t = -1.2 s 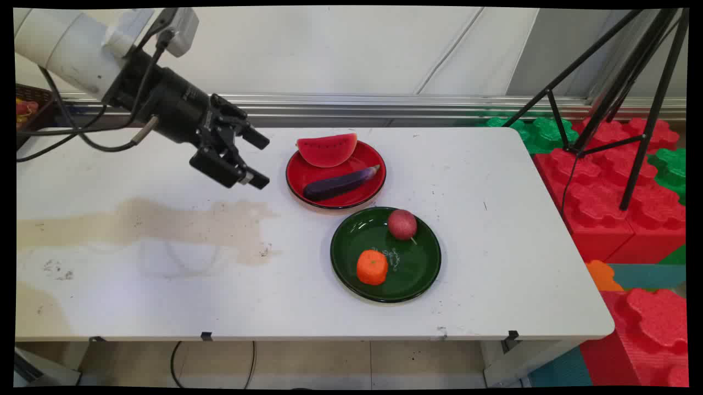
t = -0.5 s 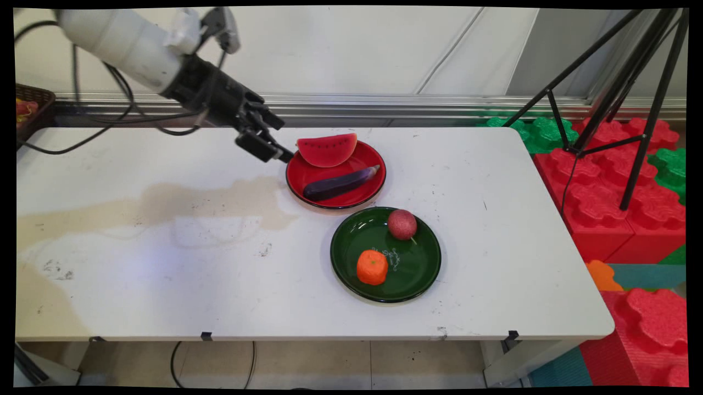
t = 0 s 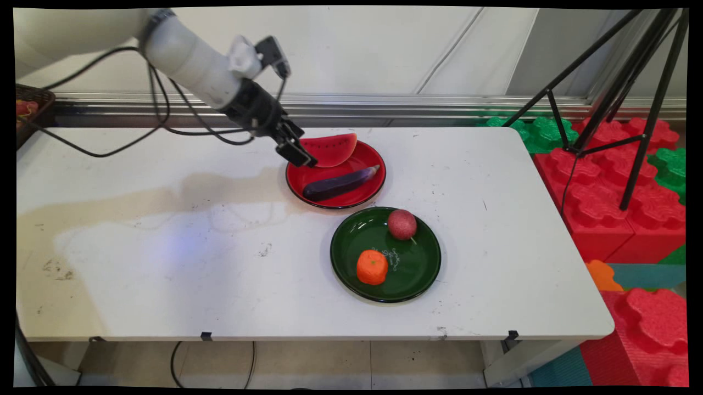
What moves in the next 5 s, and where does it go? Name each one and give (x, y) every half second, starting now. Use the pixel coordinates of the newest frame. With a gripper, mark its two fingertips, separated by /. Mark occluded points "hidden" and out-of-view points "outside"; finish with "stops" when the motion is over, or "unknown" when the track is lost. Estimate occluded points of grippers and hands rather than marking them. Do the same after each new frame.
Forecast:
purple eggplant: (339, 183) (339, 183) (339, 183) (339, 183) (339, 183) (339, 182) (338, 178) (336, 171) (331, 156) (308, 152) (281, 150)
black two-finger gripper: (313, 163)/(302, 135) (325, 173)/(315, 148) (335, 182)/(326, 158) (341, 188)/(332, 164) (346, 193)/(338, 170) (344, 191)/(339, 175) (342, 185)/(338, 172) (341, 178)/(336, 165) (334, 162)/(330, 150) (309, 159)/(307, 146) (281, 158)/(281, 144)

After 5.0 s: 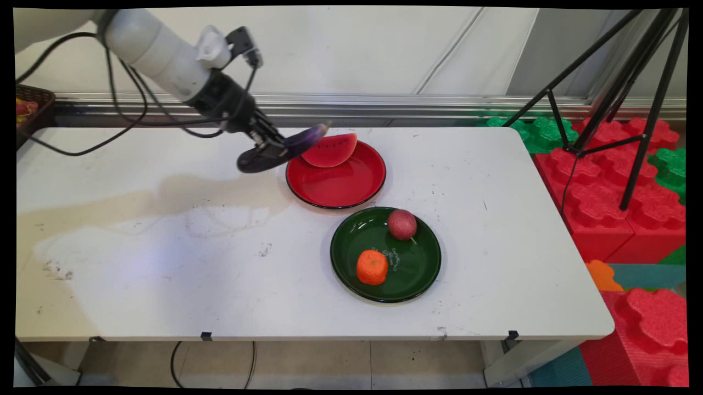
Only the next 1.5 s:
purple eggplant: (281, 150) (257, 165) (245, 189) (242, 207)
black two-finger gripper: (281, 158)/(281, 144) (257, 171)/(257, 157) (246, 194)/(245, 182) (246, 212)/(243, 200)

